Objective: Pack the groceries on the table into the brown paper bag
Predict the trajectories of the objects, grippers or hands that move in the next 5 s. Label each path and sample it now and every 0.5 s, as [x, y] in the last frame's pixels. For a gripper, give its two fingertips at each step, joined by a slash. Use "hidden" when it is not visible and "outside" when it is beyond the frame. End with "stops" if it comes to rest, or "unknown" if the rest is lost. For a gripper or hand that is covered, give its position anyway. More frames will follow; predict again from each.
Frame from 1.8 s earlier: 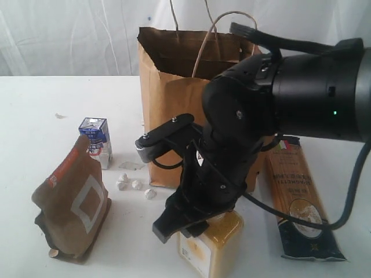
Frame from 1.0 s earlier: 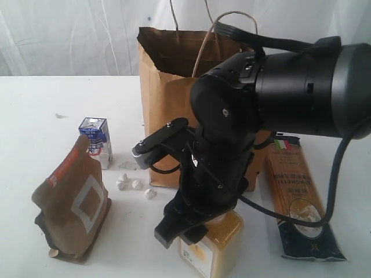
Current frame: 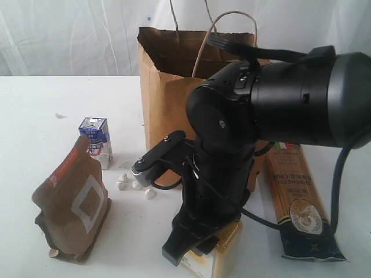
yellow jar with white label: [210, 246] [186, 165] [161, 84] [163, 16] [177, 33] [195, 60] [190, 76] hidden hidden hidden hidden
brown paper bag with handles: [210, 112] [210, 112] [210, 112] [210, 112] [210, 112] [212, 111] [199, 114] [195, 117] stops
small white candy: [150, 194] [150, 194] [150, 194] [150, 194] [150, 194] [150, 194] [149, 198] [147, 202] stops
robot's right gripper: [196, 254]/[218, 223] [196, 242]/[217, 208] [134, 101]/[164, 66] outside [173, 22]/outside [181, 61]/[204, 38] [181, 77]/[203, 57] [167, 82]/[198, 55] [168, 78]/[197, 53] [180, 39]/[213, 14] outside

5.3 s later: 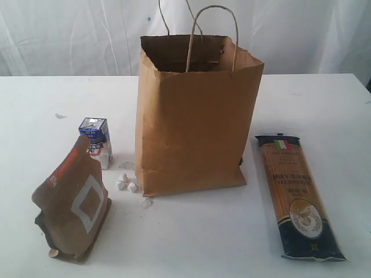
robot's right gripper: outside [358, 36]/[358, 36] [267, 214]/[268, 214] [159, 209]/[181, 192] [133, 217]/[158, 200] [138, 211]/[162, 197] [137, 213]/[161, 200] [137, 210]/[153, 202] [139, 209]/[146, 206] [155, 224]/[161, 220] [162, 130]/[168, 126]

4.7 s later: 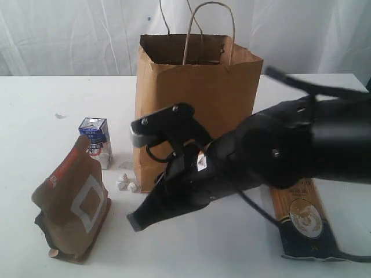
robot's right gripper: [155, 204]/[160, 200] [192, 65]/[198, 62] [193, 38]/[199, 36] [204, 50]/[209, 48] [190, 63]/[221, 47] [202, 39]/[224, 30] [223, 75]/[224, 75] [247, 172]/[247, 172] [277, 221]/[277, 221] [338, 230]/[338, 230] outside

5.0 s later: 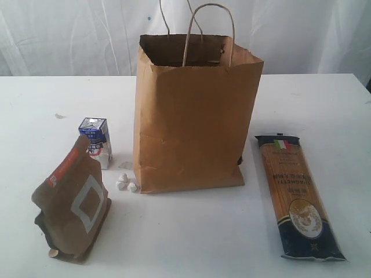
brown pouch with white square: [73, 202] [73, 202] [73, 202] [73, 202] [73, 202] [73, 202] [73, 202] [73, 202] [73, 202] [74, 204] [64, 125]
robot's left gripper: outside outside outside outside outside outside outside [15, 138]/[59, 144] [46, 154]/[90, 175] [58, 190]/[92, 204] [60, 172]/[85, 184]

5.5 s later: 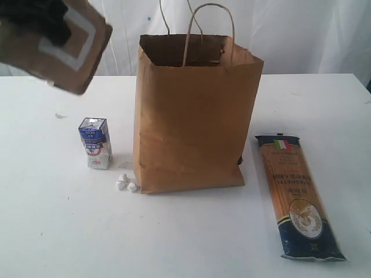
brown paper bag with handles: [195, 113] [195, 113] [195, 113] [195, 113] [195, 113] [193, 115] [188, 116] [181, 118] [179, 118] stops
brown pouch with white square: [53, 39] hidden hidden [175, 16] [181, 33] [179, 47] [173, 51] [165, 53] [161, 52] [157, 51] [154, 49]
small white candy: [132, 187] [132, 187] [132, 187] [132, 187] [132, 187] [132, 187] [129, 188] [124, 189] stops
robot's left gripper: [39, 11]/[72, 23] outside outside [170, 3]/[193, 7] [171, 22]/[193, 28] [176, 52]/[197, 61] [166, 54]/[188, 64] [158, 59]/[180, 69] [159, 59]/[181, 69] [152, 55]/[174, 64] [139, 49]/[177, 64]

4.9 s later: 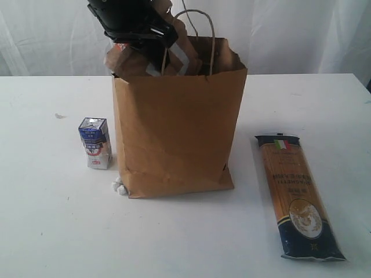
brown pouch with white square: [153, 49] [156, 48] [159, 47] stops
robot's left gripper: [145, 53]/[171, 63] [137, 48]/[178, 63] [134, 41]/[166, 52] outside outside outside [26, 136]/[70, 130] [38, 116]/[76, 117] [69, 106]/[110, 114] [76, 124]/[111, 135] [80, 125]/[104, 134]

